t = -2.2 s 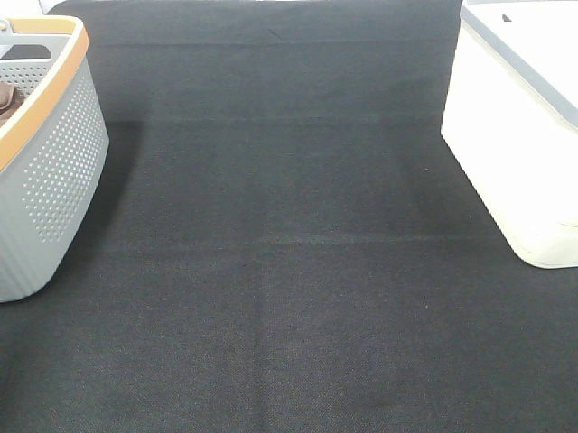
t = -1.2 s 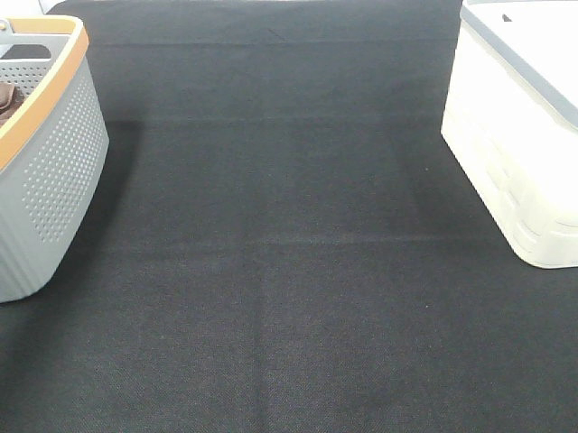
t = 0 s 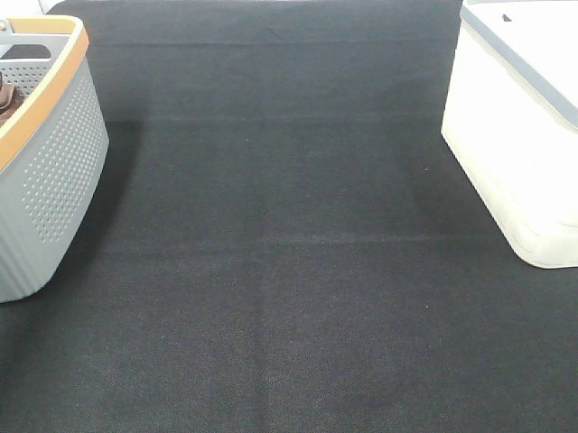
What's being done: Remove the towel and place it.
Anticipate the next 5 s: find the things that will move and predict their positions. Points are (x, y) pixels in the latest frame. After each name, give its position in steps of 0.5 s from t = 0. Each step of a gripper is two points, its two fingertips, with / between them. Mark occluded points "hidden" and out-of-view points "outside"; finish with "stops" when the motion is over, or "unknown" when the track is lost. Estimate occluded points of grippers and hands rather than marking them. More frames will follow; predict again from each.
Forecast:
brown towel: hidden hidden hidden (10, 82) (13, 58) (85, 61) (198, 69) (320, 80) (269, 95) (280, 95) (290, 94)
right gripper: outside outside outside outside outside outside (462, 73)/(489, 77) (302, 38)/(338, 39) (282, 72)/(321, 61) (278, 106)/(316, 83) (277, 136)/(313, 102)

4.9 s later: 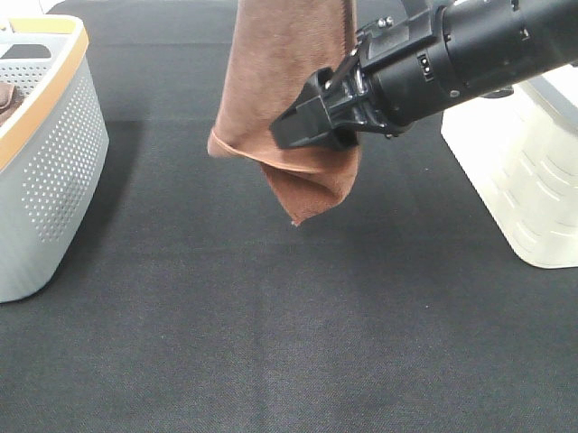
brown towel: (289, 95) (294, 90) (289, 90) (290, 90) (312, 90) (268, 88) (260, 67) (275, 87) (289, 145) (293, 197) (290, 238)
left gripper: outside outside outside outside outside outside outside outside (153, 132)/(160, 131) (146, 215)/(153, 216) (125, 282)/(140, 286)
right gripper: (275, 134)/(312, 101) (292, 145)/(324, 106) (290, 152)/(323, 105) (301, 154)/(311, 136) (347, 129)/(350, 121) outside outside outside (415, 165)/(423, 161) (423, 231)/(431, 228) (418, 287)/(435, 283)

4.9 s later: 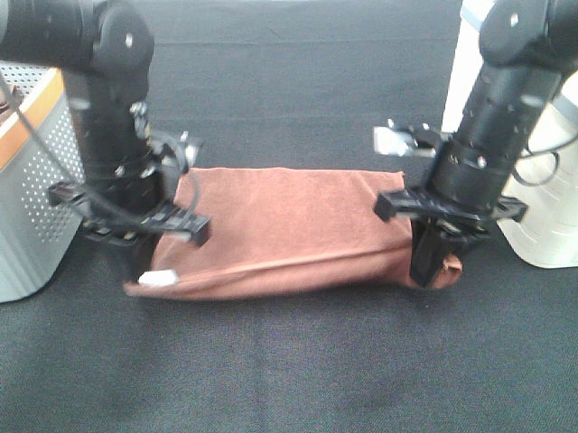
brown towel: (291, 235) (287, 261) (287, 272) stops
left gripper: (129, 282)/(137, 283) (102, 278)/(159, 301) (101, 254)/(161, 268) (83, 155)/(110, 164) outside outside outside outside outside outside outside
right gripper: (419, 284)/(427, 281) (412, 300)/(482, 291) (427, 262)/(495, 251) (480, 183)/(548, 174) (553, 133)/(576, 135) outside outside outside outside outside outside

